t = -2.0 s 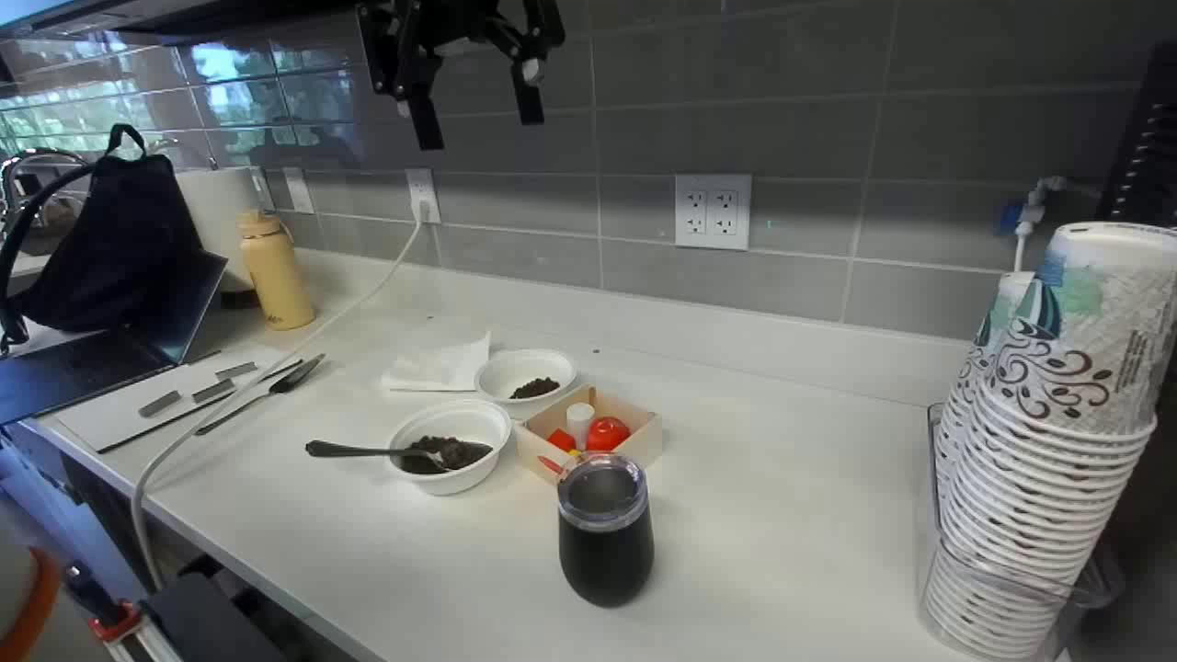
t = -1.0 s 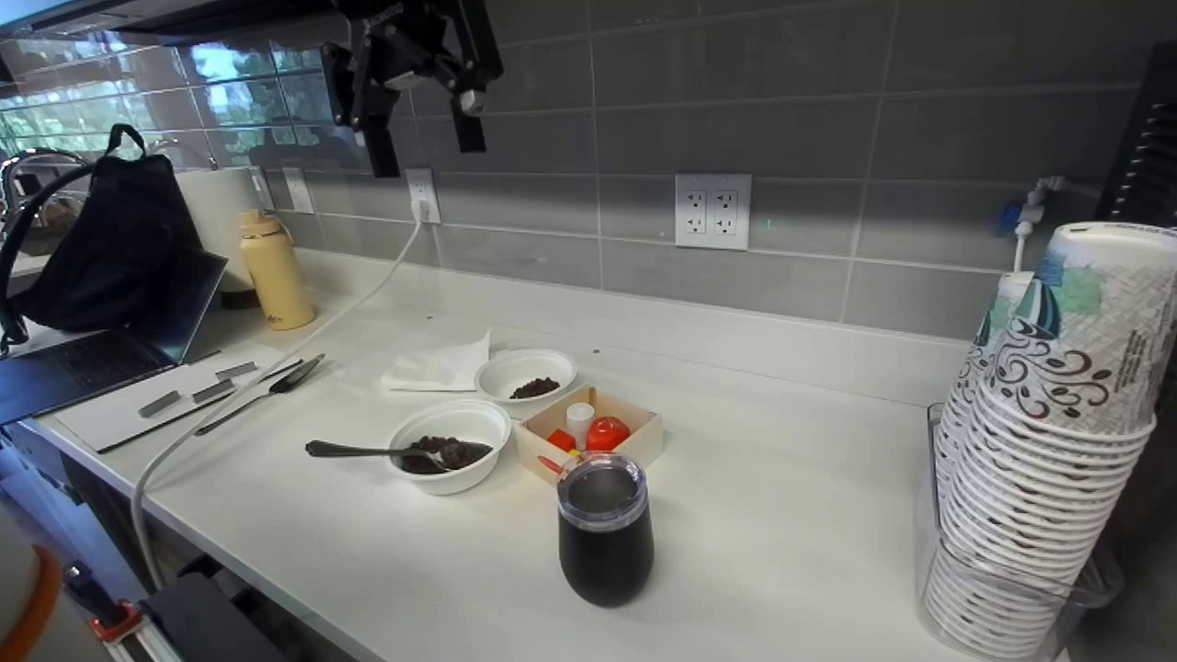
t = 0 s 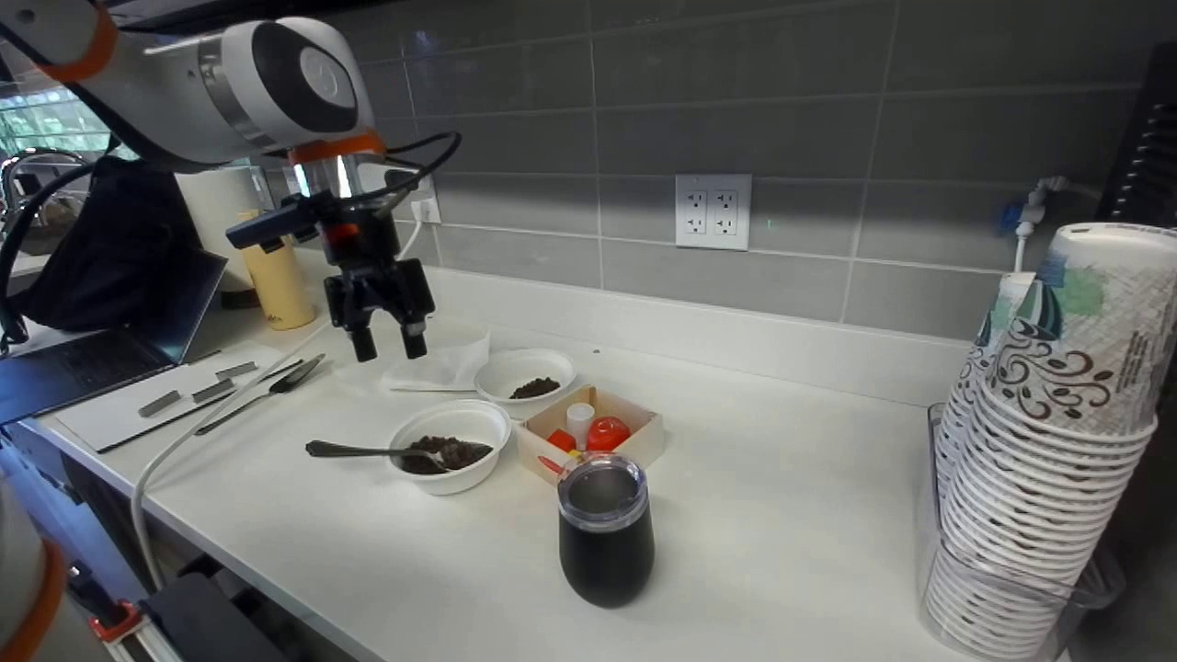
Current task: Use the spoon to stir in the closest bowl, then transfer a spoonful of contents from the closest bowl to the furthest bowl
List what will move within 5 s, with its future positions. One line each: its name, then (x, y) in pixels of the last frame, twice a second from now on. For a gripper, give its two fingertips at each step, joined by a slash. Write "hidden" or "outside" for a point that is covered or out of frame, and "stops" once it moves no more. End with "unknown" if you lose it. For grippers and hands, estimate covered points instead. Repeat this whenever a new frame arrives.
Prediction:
metal spoon: (399, 452) (399, 452) (400, 452) (402, 450) (404, 448) (408, 435) (415, 409) (414, 391) (391, 395) (386, 415) (394, 430)
gripper: (418, 356)/(371, 359) (374, 406)/(334, 409) (353, 441)/(316, 447) (348, 463)/(314, 469) (338, 468)/(325, 470) (329, 462)/(327, 463) (337, 447)/(334, 447) (348, 398)/(346, 398) (318, 412)/(316, 411) (301, 433)/(299, 431) (327, 445)/(325, 443)

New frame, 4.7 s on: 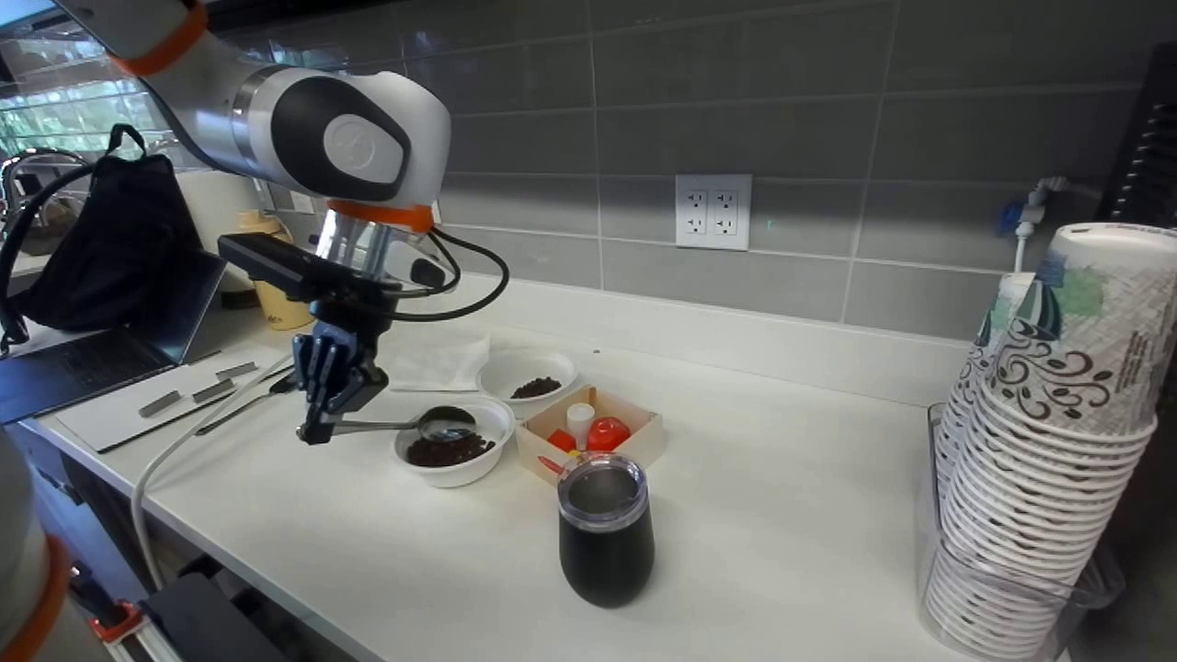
metal spoon: (392, 427) (395, 434) (375, 446) (353, 459) (378, 463) (386, 445) (359, 441) (338, 463) (360, 474) (374, 448) (334, 443)
white bowl of coffee beans: (454, 441) (454, 441) (445, 452) (435, 464) (437, 469) (441, 465) (431, 460) (410, 470) (403, 482) (409, 469) (402, 460)
gripper: (316, 441)/(313, 439) (325, 448)/(323, 446) (307, 451)/(304, 449) (274, 460)/(272, 458) (293, 467)/(291, 465) (321, 449)/(319, 448) (291, 441)/(288, 440) (242, 457)/(239, 455) (272, 470)/(270, 469) (304, 448)/(301, 447) (268, 434)/(265, 432)

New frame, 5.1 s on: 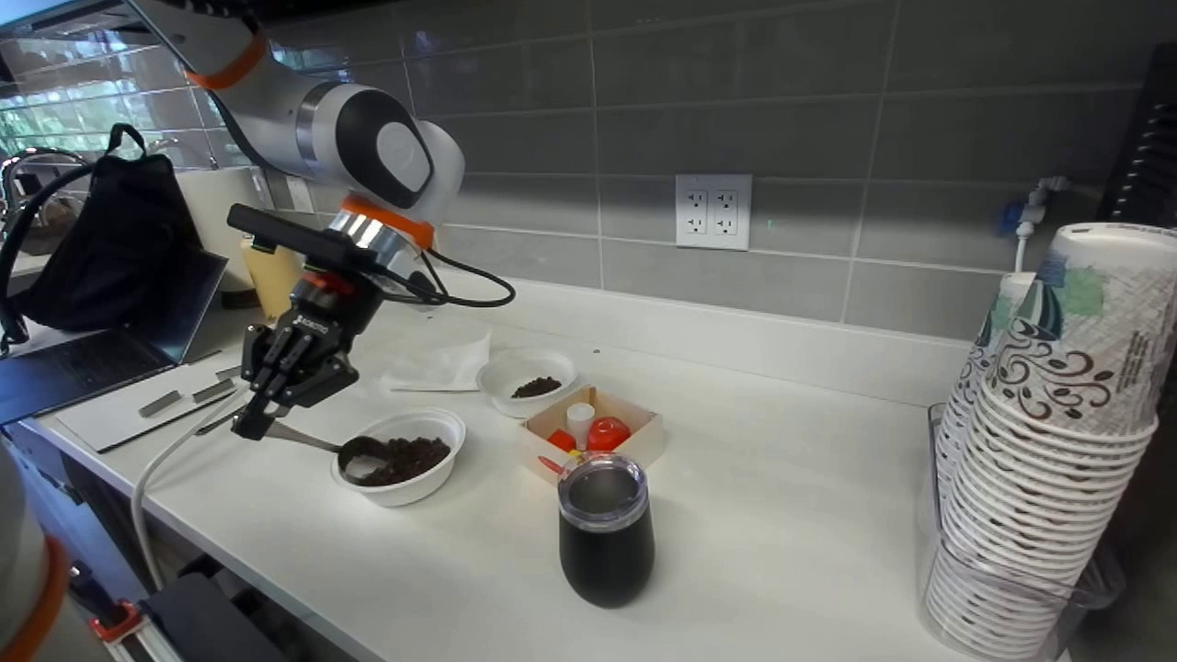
metal spoon: (320, 443) (357, 444) (395, 446) (422, 445) (410, 433) (407, 438) (412, 453) (412, 468) (424, 479) (443, 479) (440, 469)
white bowl of coffee beans: (399, 458) (428, 467) (457, 476) (479, 478) (472, 451) (473, 446) (480, 457) (484, 463) (482, 469) stops
gripper: (249, 436)/(245, 434) (240, 454)/(237, 453) (309, 462)/(306, 462) (350, 445)/(348, 445) (344, 432)/(341, 432) (338, 445)/(335, 445) (341, 461)/(338, 462) (333, 470)/(330, 472) (344, 486)/(341, 487) (374, 487)/(371, 489) (369, 475)/(366, 478)

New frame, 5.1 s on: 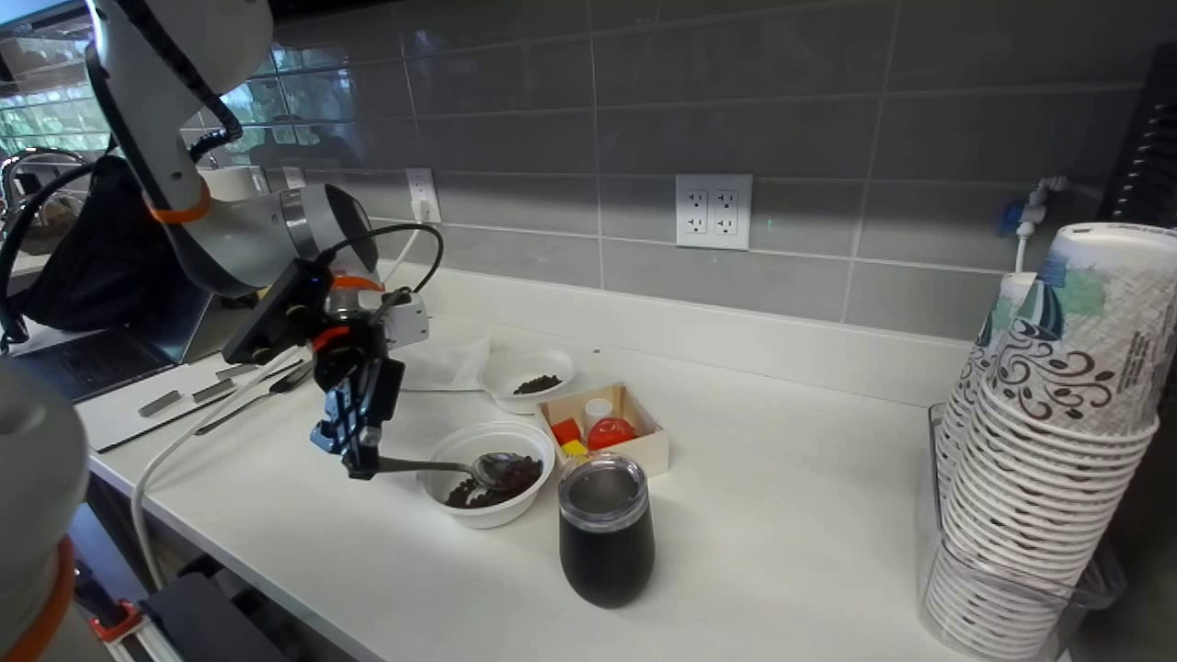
metal spoon: (439, 467) (434, 445) (427, 425) (435, 381) (463, 355) (473, 356) (475, 351) (477, 353) (473, 363) (467, 360) (456, 358)
gripper: (367, 472)/(364, 475) (354, 449)/(352, 452) (347, 425)/(345, 428) (364, 380)/(362, 384) (410, 359)/(408, 362) (432, 369)/(430, 372) (438, 367)/(437, 369) (440, 378)/(438, 380) (432, 394)/(429, 395) (427, 389)/(425, 390) (417, 391)/(415, 392)

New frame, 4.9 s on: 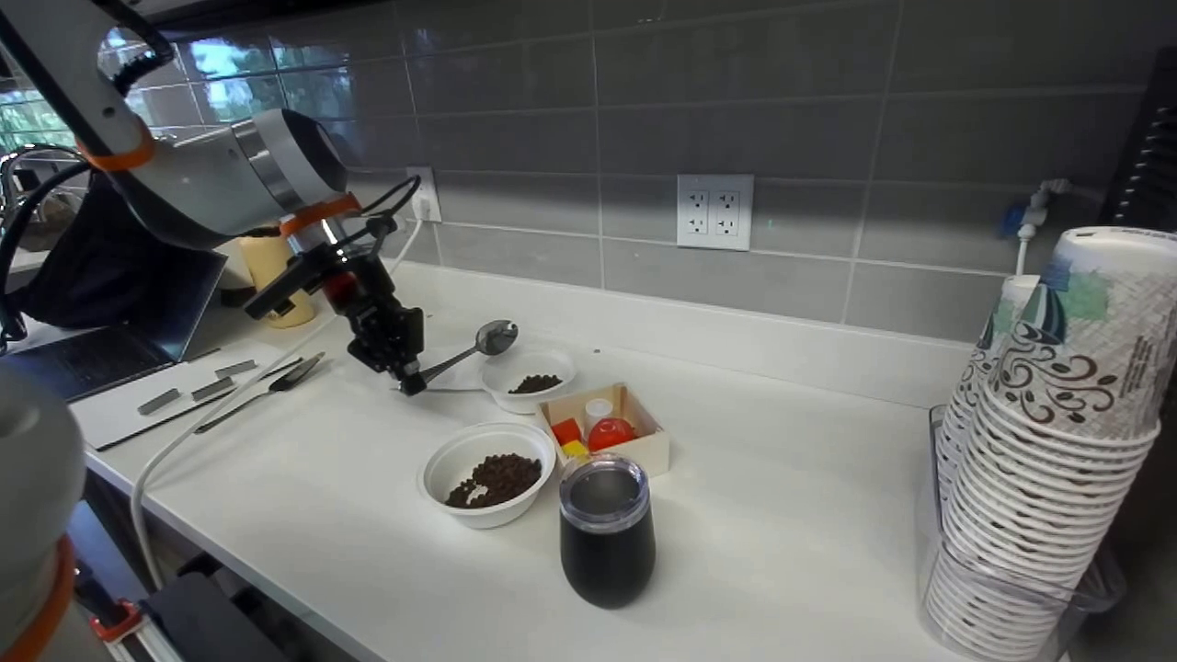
metal spoon: (462, 357) (416, 369) (387, 395) (398, 438) (425, 473) (440, 478) stops
gripper: (419, 391)/(417, 392) (375, 396)/(373, 397) (279, 413)/(277, 415) (307, 456)/(306, 457) (340, 494)/(337, 495) (370, 497)/(367, 499) (399, 472)/(372, 491) (440, 421)/(399, 441) (519, 367)/(471, 372) (565, 387)/(507, 382) (584, 416)/(534, 408)

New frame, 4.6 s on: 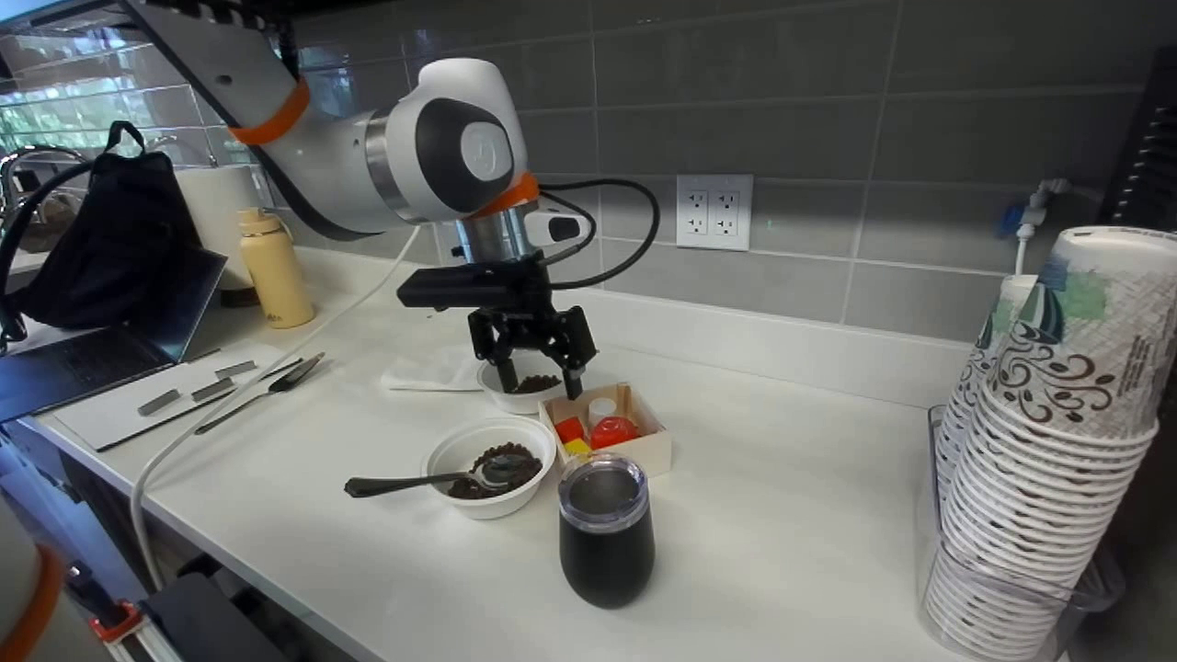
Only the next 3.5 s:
red toy tomato: (614, 436) (614, 436) (614, 436) (614, 436) (614, 437) (592, 419) (554, 389) (524, 364)
gripper: (572, 394)/(513, 389) (582, 419)/(540, 412) (600, 423)/(566, 416) (619, 424)/(587, 418) (625, 440)/(594, 433) (618, 434)/(603, 431) (595, 390)/(581, 389) (506, 359)/(492, 359)

